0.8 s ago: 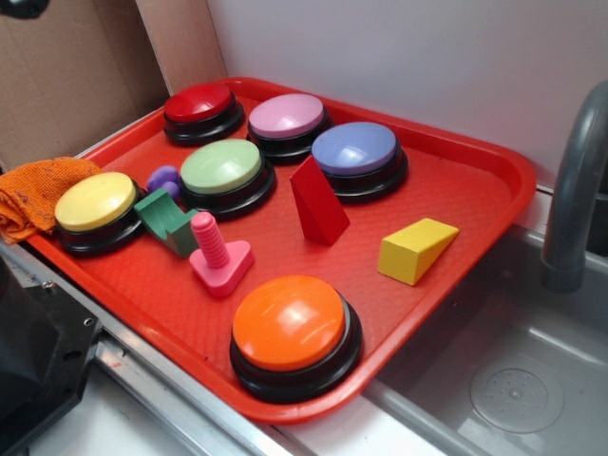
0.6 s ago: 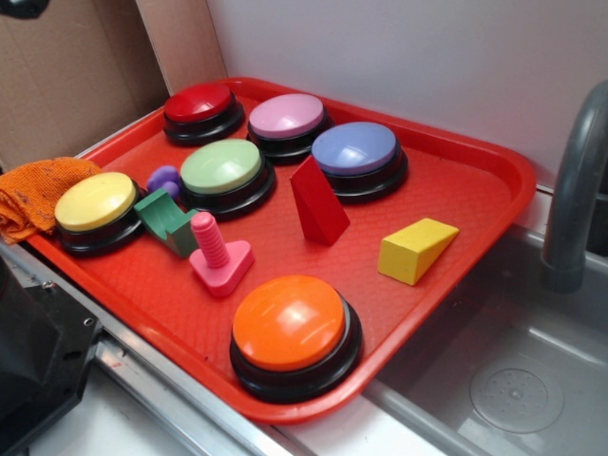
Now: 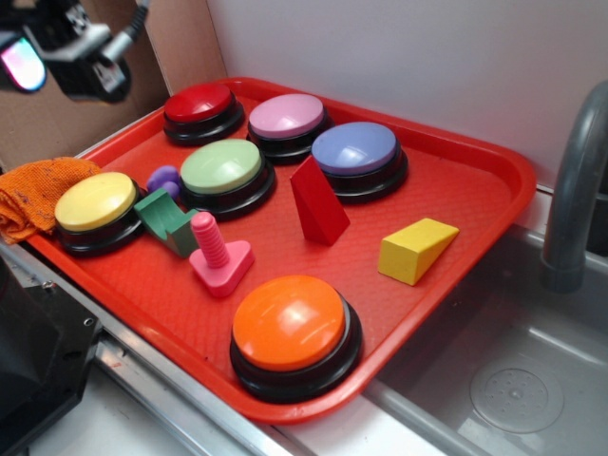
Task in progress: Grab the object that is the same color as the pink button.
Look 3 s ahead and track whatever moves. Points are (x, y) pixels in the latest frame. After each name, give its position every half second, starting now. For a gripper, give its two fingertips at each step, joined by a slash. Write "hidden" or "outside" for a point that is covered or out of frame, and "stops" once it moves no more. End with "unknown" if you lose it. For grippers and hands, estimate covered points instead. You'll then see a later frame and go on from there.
pink toy bolt: (219, 257) (219, 257) (219, 257) (215, 258) (202, 256) (166, 161) (145, 40)
robot's right gripper: (46, 90)/(109, 95) (117, 181)/(191, 180) (167, 222)/(240, 223) (180, 235)/(251, 234) (186, 241)/(227, 240) (155, 162)/(194, 160) (134, 18)/(168, 20)

